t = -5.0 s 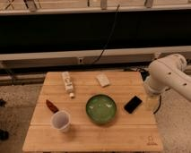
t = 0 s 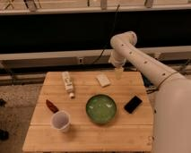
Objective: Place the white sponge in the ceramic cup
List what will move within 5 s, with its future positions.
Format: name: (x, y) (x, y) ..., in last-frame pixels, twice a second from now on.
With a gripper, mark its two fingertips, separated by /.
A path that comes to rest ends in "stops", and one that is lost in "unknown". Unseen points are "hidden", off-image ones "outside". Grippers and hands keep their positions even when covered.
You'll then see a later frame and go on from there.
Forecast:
robot's right gripper: (117, 80)/(110, 65) (114, 80)/(106, 66) (112, 83)/(103, 70) (110, 86)/(100, 73) (109, 88)/(99, 76) (109, 89)/(99, 78) (109, 90)/(99, 79) (109, 90)/(99, 79) (109, 90)/(98, 80) (109, 90)/(98, 80) (107, 89)/(100, 82)

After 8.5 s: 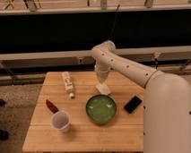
white sponge: (103, 89) (103, 89) (103, 89) (103, 89) (103, 89) (103, 89) (104, 89) (105, 90) (101, 89) (99, 86) (95, 83)
robot's right gripper: (102, 86)/(100, 84) (108, 91)/(99, 84) (111, 92)/(97, 81) (111, 92)/(96, 83) (112, 95)/(98, 85) (113, 96)/(99, 87) (109, 95)/(103, 90) (106, 93)/(106, 92) (106, 92)/(105, 91) (104, 90)/(103, 89) (100, 83)/(99, 83)

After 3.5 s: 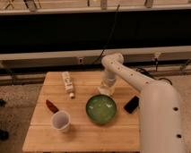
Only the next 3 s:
white sponge: (105, 90) (101, 89) (99, 86) (95, 83) (90, 82) (88, 85) (85, 88)
robot's right gripper: (106, 93)/(106, 92) (106, 92)/(105, 91) (104, 90)/(103, 89) (100, 83)/(99, 83) (96, 83)/(95, 82) (95, 85)/(94, 84) (92, 90)/(91, 90)

